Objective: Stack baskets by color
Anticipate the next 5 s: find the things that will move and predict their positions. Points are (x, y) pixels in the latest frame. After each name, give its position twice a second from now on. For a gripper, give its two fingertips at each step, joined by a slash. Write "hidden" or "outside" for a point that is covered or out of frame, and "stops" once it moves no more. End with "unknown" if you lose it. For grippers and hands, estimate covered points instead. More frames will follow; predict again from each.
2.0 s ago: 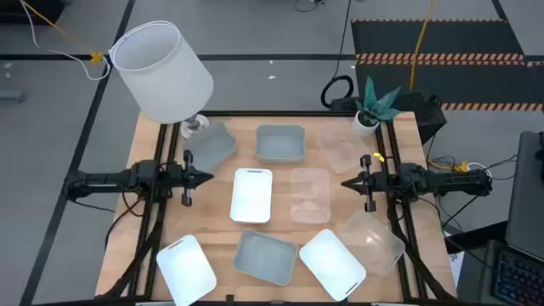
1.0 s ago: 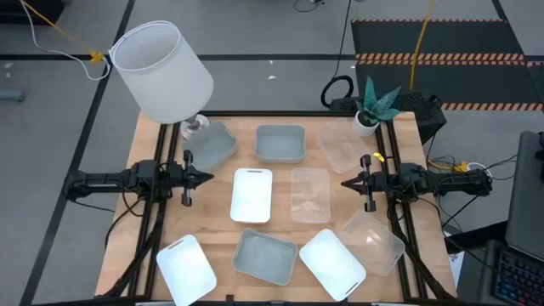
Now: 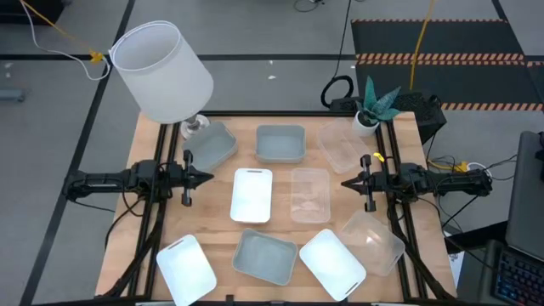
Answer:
robot's left gripper: (214, 178)/(214, 178) (214, 178)/(214, 178) (214, 178)/(214, 178) (214, 178)/(214, 178) (214, 178)/(214, 178) (214, 177)/(214, 178) (213, 176)/(213, 177) (205, 166)/(205, 166) (211, 159)/(211, 160) (233, 180)/(233, 181) (247, 186)/(247, 187)
robot's right gripper: (341, 184)/(341, 184) (341, 184)/(341, 184) (344, 180)/(344, 180) (348, 170)/(348, 170) (349, 159)/(349, 159) (345, 156)/(345, 156) (341, 156)/(341, 156) (332, 161)/(332, 161) (330, 157)/(330, 157) (323, 164)/(323, 164) (309, 174)/(309, 174)

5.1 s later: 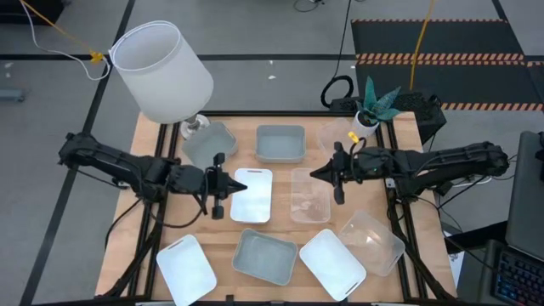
robot's right gripper: (309, 174)/(309, 174) (308, 174)/(308, 174) (307, 178)/(307, 178) (328, 169)/(328, 169) (346, 160)/(346, 160) (346, 161)/(345, 154) (347, 167)/(346, 160) (351, 168)/(349, 162) (351, 165)/(350, 160) (351, 162)/(351, 162) (347, 161)/(347, 161)

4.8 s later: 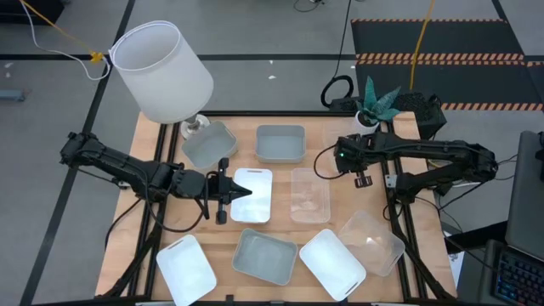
clear plastic basket: (346, 144) (346, 144) (345, 144) (315, 173) (315, 185) stops
robot's right gripper: (349, 163)/(349, 163) (343, 160)/(343, 160) (336, 170)/(336, 170) (312, 195)/(312, 195) (313, 215)/(313, 215) (310, 221)/(310, 221) (312, 220)/(312, 220) (314, 218)/(314, 218) (310, 216)/(310, 216) stops

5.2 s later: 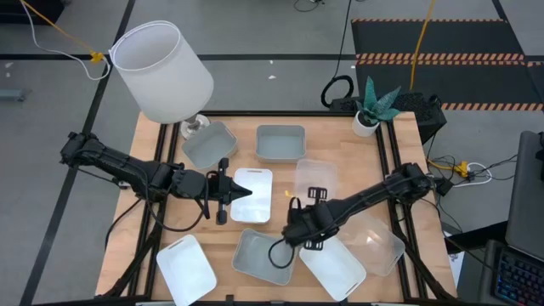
robot's left gripper: (252, 193)/(252, 194) (252, 193)/(252, 194) (252, 193)/(252, 194) (252, 193)/(252, 194) (252, 193)/(252, 194) (252, 193)/(252, 194) (251, 197)/(251, 198) (242, 221)/(242, 221) (230, 235)/(230, 235) (234, 238)/(234, 238) (209, 177)/(208, 184)
robot's right gripper: (311, 214)/(311, 214) (313, 214)/(313, 214) (308, 216)/(308, 216) (307, 217)/(307, 217) (305, 220)/(305, 216) (305, 221)/(306, 212) (307, 217)/(308, 208) (310, 226)/(312, 217) (318, 232)/(319, 224) (319, 227)/(320, 219) (319, 221)/(320, 213)

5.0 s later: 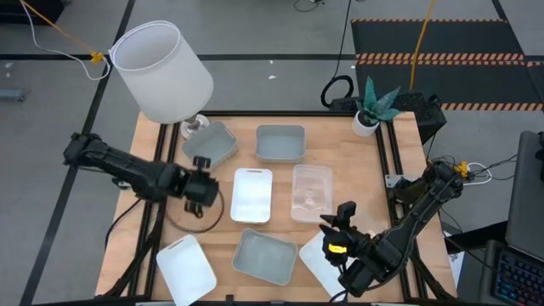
gray plastic basket: (209, 146) (209, 146) (211, 145) (213, 143) (224, 135) (246, 134) (256, 133) (257, 132) (262, 133) (271, 125) (279, 118)
robot's left gripper: (210, 180)/(209, 186) (205, 162)/(200, 173) (198, 165)/(195, 173) (201, 169)/(201, 169) (210, 162)/(210, 163) (231, 159)/(231, 159) (239, 158)/(239, 158) (241, 159)/(241, 160) (243, 153)/(242, 153) (247, 143)/(247, 144) (254, 135)/(254, 136)
robot's right gripper: (319, 222)/(320, 214) (325, 204)/(326, 196) (323, 210)/(323, 202) (322, 210)/(322, 202) (307, 197)/(309, 188) (266, 188)/(267, 180) (271, 160)/(272, 153) (276, 152)/(277, 145) (273, 163)/(273, 157) (302, 194)/(302, 186) (321, 188)/(322, 180)

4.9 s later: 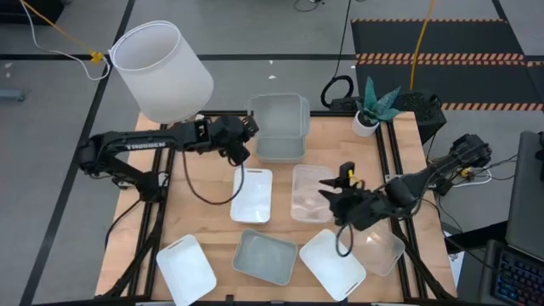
gray plastic basket: (278, 116) (281, 126) (280, 132) (280, 135) (280, 135) (279, 135) (278, 136) stops
robot's left gripper: (254, 135)/(253, 135) (254, 141)/(254, 141) (254, 145)/(253, 145) (256, 149)/(256, 149) (256, 149)/(255, 149) (254, 147)/(254, 148) (253, 148)/(252, 149) (257, 146)/(254, 148) (263, 145)/(258, 150) (263, 145)/(264, 151) (269, 169)/(269, 172)
robot's right gripper: (319, 189)/(319, 181) (330, 183)/(331, 175) (331, 182)/(332, 174) (331, 182)/(332, 174) (331, 182)/(332, 174) (331, 182)/(332, 174) (331, 182)/(332, 174) (331, 182)/(332, 174) (331, 182)/(332, 174) (325, 199)/(325, 190) (330, 258)/(327, 249)

